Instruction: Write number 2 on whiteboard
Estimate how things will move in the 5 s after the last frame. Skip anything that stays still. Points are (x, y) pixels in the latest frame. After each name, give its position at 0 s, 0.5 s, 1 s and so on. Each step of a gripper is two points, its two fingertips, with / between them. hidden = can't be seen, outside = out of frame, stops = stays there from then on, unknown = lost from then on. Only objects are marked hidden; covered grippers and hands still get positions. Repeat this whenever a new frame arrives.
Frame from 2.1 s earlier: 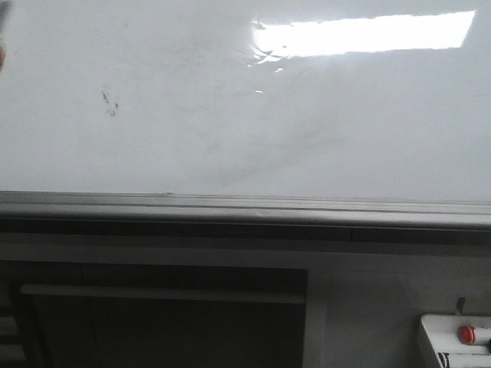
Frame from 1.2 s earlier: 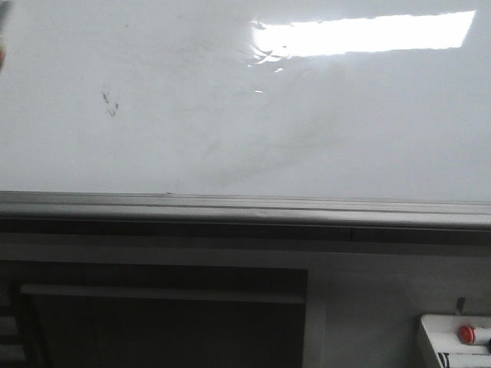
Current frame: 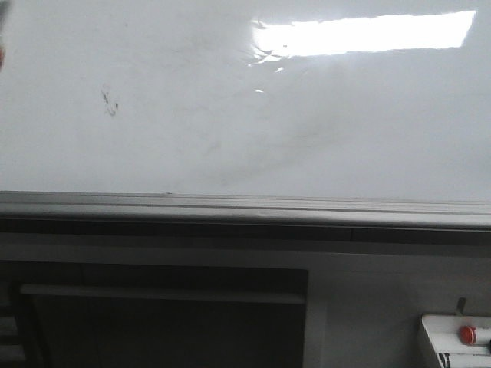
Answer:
whiteboard marker with taped red magnet: (2, 54) (2, 54) (2, 54) (2, 54) (2, 54) (6, 45) (17, 25) (29, 5) (138, 52) (173, 18) (173, 18)
left gripper: outside outside outside outside outside outside outside (21, 31)/(9, 4) (109, 127)/(107, 54) (147, 81)/(150, 15) (147, 81)/(150, 15)

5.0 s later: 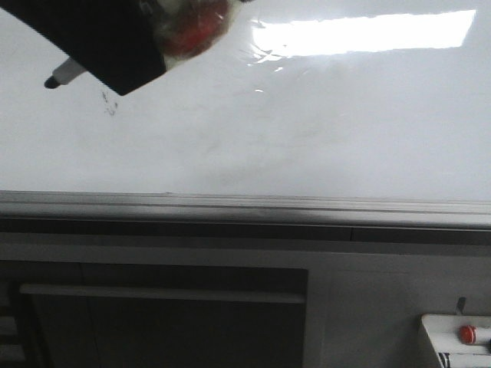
whiteboard marker with taped red magnet: (173, 18) (202, 9) (342, 5) (362, 4) (300, 17) (290, 51) (280, 85) (272, 80) (265, 50) (258, 21) (256, 16)
left gripper: (147, 81)/(150, 15) outside outside outside outside outside outside outside outside (133, 64)/(140, 22) (196, 69)/(197, 26)

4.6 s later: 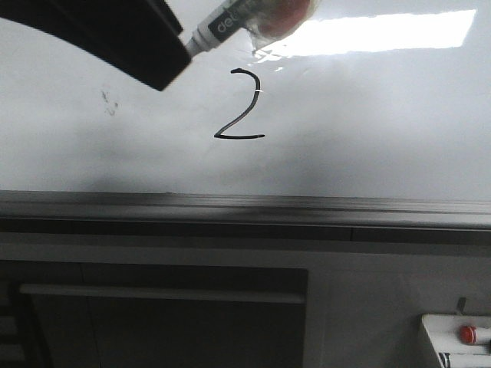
whiteboard marker with taped red magnet: (257, 17) (256, 16) (255, 15) (190, 21) (109, 28) (29, 35) (14, 40) (15, 44) stops
left gripper: (176, 75)/(180, 31) (201, 67)/(202, 25) (225, 60)/(224, 20) (170, 63)/(167, 31) (95, 68)/(92, 45) (21, 74)/(16, 60) outside outside outside outside outside

